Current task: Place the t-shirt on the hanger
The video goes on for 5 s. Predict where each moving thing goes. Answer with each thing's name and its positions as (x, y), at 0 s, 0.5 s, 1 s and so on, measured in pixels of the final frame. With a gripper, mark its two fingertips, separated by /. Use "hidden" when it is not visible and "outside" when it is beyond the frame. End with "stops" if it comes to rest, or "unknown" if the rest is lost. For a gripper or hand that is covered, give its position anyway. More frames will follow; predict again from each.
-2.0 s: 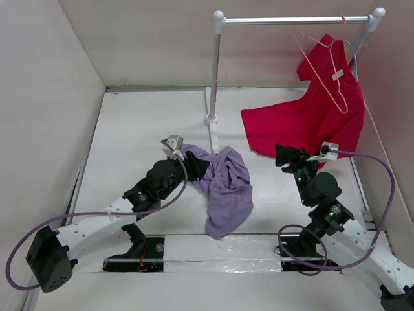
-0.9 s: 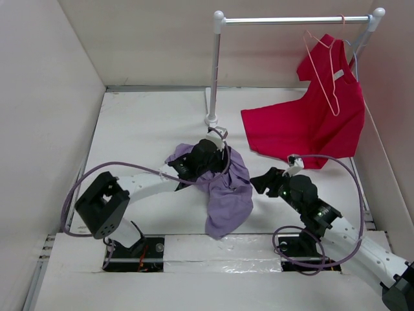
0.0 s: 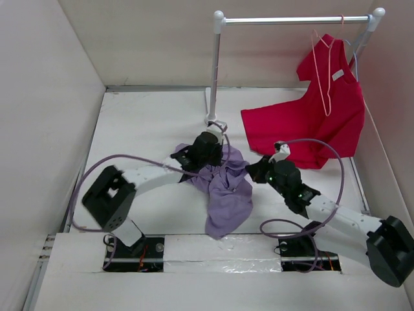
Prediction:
robot's left gripper: (221, 154)/(221, 154) (187, 134)/(187, 134) (194, 140)/(198, 140) (216, 160)/(216, 160) (216, 157)/(223, 159) (223, 153)/(223, 153) (221, 150)/(221, 150) (223, 153)/(223, 153) (226, 157)/(226, 157) (224, 161)/(224, 161) (223, 164)/(223, 164)
robot's right gripper: (247, 165)/(247, 165) (223, 136)/(223, 136) (227, 149)/(227, 149) (235, 143)/(235, 143) (233, 144)/(233, 144) (235, 145)/(235, 145) (239, 143)/(239, 143) (235, 146)/(240, 145) (253, 133)/(253, 133) (310, 63)/(327, 72) (313, 69)/(321, 73)

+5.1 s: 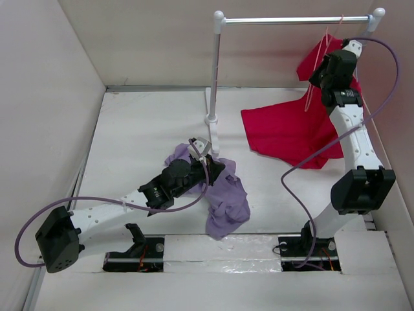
purple t-shirt: (215, 188) (215, 188) (216, 189) (217, 189) (216, 183) (216, 183) (216, 183) (216, 183) (216, 183) (213, 180) (209, 174)
pink wire hanger: (320, 64) (329, 55) (300, 92) (260, 144) (272, 174) (266, 175) (260, 174) (258, 174) (244, 168) (224, 164) (215, 155)
robot's left gripper: (223, 164)/(223, 164) (224, 165)/(224, 165) (219, 158)/(219, 158) (212, 143)/(212, 143) (207, 128)/(207, 128) (209, 128)/(209, 128) (209, 129)/(209, 129) (209, 128)/(209, 128) (205, 133)/(205, 133) (202, 134)/(202, 134) (198, 138)/(198, 138)
robot's right gripper: (316, 71)/(318, 72) (326, 63)/(326, 63) (296, 100)/(296, 100) (262, 161)/(262, 161) (276, 186)/(276, 186) (267, 187)/(267, 187) (261, 186)/(261, 186) (263, 191)/(263, 191) (251, 179)/(251, 179) (218, 178)/(218, 177) (209, 154)/(209, 154)

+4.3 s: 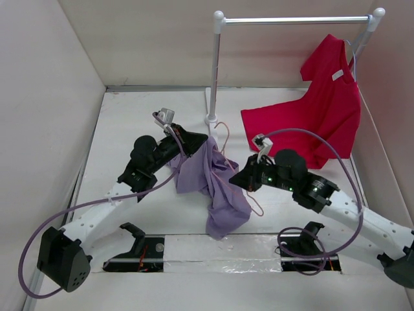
purple t-shirt: (215, 183) (211, 177) (207, 171) (204, 166) (204, 163) (204, 164) (203, 166) (203, 165) (202, 162) (199, 164) (198, 164)
pink wire hanger: (228, 168) (219, 159) (210, 150) (205, 142) (208, 139) (206, 142) (201, 142) (198, 138) (195, 137) (186, 136) (186, 137)
robot's left gripper: (206, 135)/(206, 135) (199, 136)/(199, 136) (199, 140)/(199, 140) (189, 133)/(194, 137) (184, 120)/(193, 120) (193, 119)/(200, 118) (195, 122)/(200, 121) (198, 123)/(200, 123) (199, 126)/(199, 126) (188, 129)/(188, 129) (187, 129)/(187, 128)
robot's right gripper: (229, 179)/(229, 179) (216, 165)/(216, 165) (209, 143)/(209, 142) (208, 148)/(208, 147) (215, 150)/(215, 150) (211, 155)/(211, 155) (202, 155)/(203, 155) (198, 156)/(198, 156) (198, 158)/(200, 156) (215, 168)/(215, 168) (207, 195)/(218, 188)

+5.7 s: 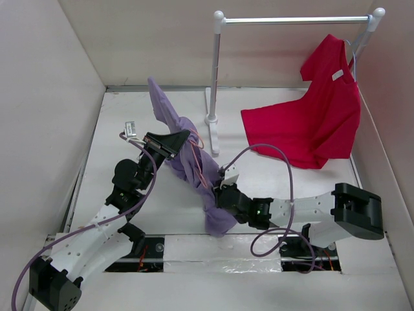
purple t-shirt: (196, 164) (195, 162) (199, 167) (202, 175) (204, 180) stops
pink wire hanger: (185, 137) (187, 133) (191, 143) (193, 153) (195, 159) (195, 162) (193, 163) (195, 162) (198, 159) stops
robot's left gripper: (186, 130)/(186, 130) (185, 123)/(185, 123) (194, 137)/(194, 137) (199, 155)/(199, 154) (199, 158)/(199, 158) (198, 158)/(199, 158) (198, 159)/(198, 159) (193, 153)/(198, 152) (190, 159)/(196, 160) (194, 161)/(197, 162) (194, 156)/(194, 156)
robot's right gripper: (213, 186)/(213, 186) (216, 205)/(216, 205) (211, 190)/(211, 190) (204, 209)/(212, 203) (205, 192)/(207, 191) (201, 185)/(205, 183) (199, 186)/(199, 186) (201, 182)/(201, 182) stops

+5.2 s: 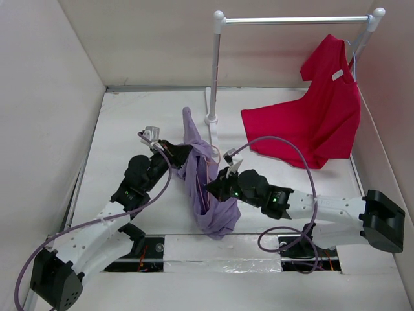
purple t-shirt: (206, 181) (206, 174) (211, 168) (220, 170) (226, 172) (226, 166) (224, 155) (215, 149) (201, 151) (217, 164) (240, 172)
pink wire hanger: (201, 162) (211, 155) (225, 149) (237, 148) (245, 149) (244, 142) (243, 128) (242, 128) (235, 138) (240, 135) (253, 125)
robot's left gripper: (189, 145)/(189, 145) (185, 129)/(185, 129) (172, 123)/(180, 123) (179, 122)/(190, 122) (200, 119)/(208, 125) (203, 113)/(203, 113) (164, 107)/(164, 107) (131, 100)/(131, 100) (110, 89)/(110, 89) (134, 105)/(134, 105) (147, 107)/(148, 106)
robot's right gripper: (206, 185)/(206, 185) (216, 188)/(216, 188) (233, 167)/(233, 167) (254, 168)/(254, 168) (258, 172)/(258, 172) (256, 172)/(256, 172) (261, 160)/(261, 160) (270, 132)/(270, 132) (253, 154)/(253, 154) (303, 144)/(303, 144) (277, 140)/(277, 140)

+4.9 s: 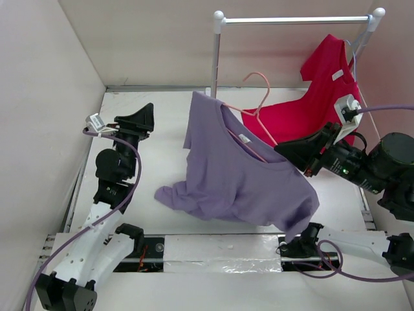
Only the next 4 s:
purple t-shirt: (238, 174) (246, 165) (261, 150) (283, 126) (287, 123) (288, 123) (297, 119) (303, 118) (304, 119)
pink wire hanger: (250, 128) (265, 111) (297, 82) (324, 56) (331, 57) (336, 63) (339, 64) stops
robot's left gripper: (143, 107)/(148, 104) (185, 124)/(185, 124) (194, 147)/(194, 147) (201, 154)/(201, 154) (200, 153)/(200, 153) (199, 152)/(199, 152) (192, 150)/(195, 151) (174, 148)/(180, 149) (160, 164)/(165, 164)
robot's right gripper: (275, 142)/(275, 142) (283, 119)/(283, 119) (305, 85)/(305, 85) (336, 58)/(336, 58) (336, 55)/(336, 55) (339, 66)/(340, 67) (344, 59)/(364, 74) (266, 154)/(274, 146) (270, 187)/(276, 171)

